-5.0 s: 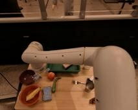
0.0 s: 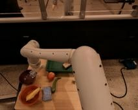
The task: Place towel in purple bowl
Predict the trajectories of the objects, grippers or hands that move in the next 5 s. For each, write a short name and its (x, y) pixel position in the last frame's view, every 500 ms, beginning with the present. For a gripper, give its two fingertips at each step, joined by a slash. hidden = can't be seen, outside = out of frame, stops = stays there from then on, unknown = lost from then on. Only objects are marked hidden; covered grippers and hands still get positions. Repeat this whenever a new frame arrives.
gray-blue towel: (33, 73) (34, 73) (34, 72) (34, 72) (35, 71) (35, 71) (33, 71) (30, 73) (28, 74) (26, 76) (26, 77)
robot's right gripper: (37, 73)/(36, 72) (37, 73)/(36, 72) (38, 72)/(36, 71) (38, 72)/(36, 71) (38, 72)/(37, 70) (39, 72)/(36, 69) (36, 71)/(35, 71) (33, 73)/(32, 72) (30, 75)/(29, 74) (28, 76)/(27, 75) (32, 78)/(23, 74)

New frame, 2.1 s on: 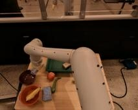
gray-blue towel: (35, 71) (36, 70) (32, 72) (30, 73) (28, 75) (26, 76) (26, 77) (27, 78) (28, 79) stops
robot's right gripper: (38, 71)/(37, 70) (39, 71)/(37, 69) (35, 71)/(34, 71) (32, 73)/(31, 73) (29, 75)/(28, 75) (29, 76)/(27, 75) (33, 78)/(23, 74) (35, 78)/(21, 73) stops

